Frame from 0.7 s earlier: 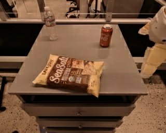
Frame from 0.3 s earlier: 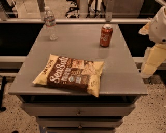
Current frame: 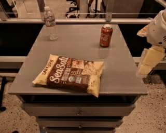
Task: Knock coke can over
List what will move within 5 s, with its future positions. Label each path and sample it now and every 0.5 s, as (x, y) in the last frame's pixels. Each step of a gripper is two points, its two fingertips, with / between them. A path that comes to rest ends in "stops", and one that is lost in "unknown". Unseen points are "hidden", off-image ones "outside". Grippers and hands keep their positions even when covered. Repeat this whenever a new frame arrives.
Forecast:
red coke can: (106, 36) (106, 36) (106, 36) (106, 36) (104, 35) (101, 34) stops
robot gripper: (141, 76)/(139, 74) (128, 67)/(127, 65) (116, 59)/(115, 56) (104, 51)/(103, 50) (97, 48)/(96, 46) (90, 44)/(90, 42) (86, 37)/(85, 35) (88, 35)/(87, 34) (93, 37)/(92, 35) (96, 40)/(95, 38) (92, 42)/(92, 40)

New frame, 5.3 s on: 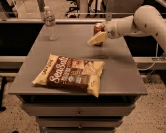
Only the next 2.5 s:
red coke can: (99, 35) (87, 39) (78, 44) (76, 45) stops
robot gripper: (89, 44)/(89, 42) (80, 45)/(79, 43) (69, 46)/(68, 44) (66, 46)/(66, 44) (77, 43)/(76, 41) (87, 41)/(86, 39)

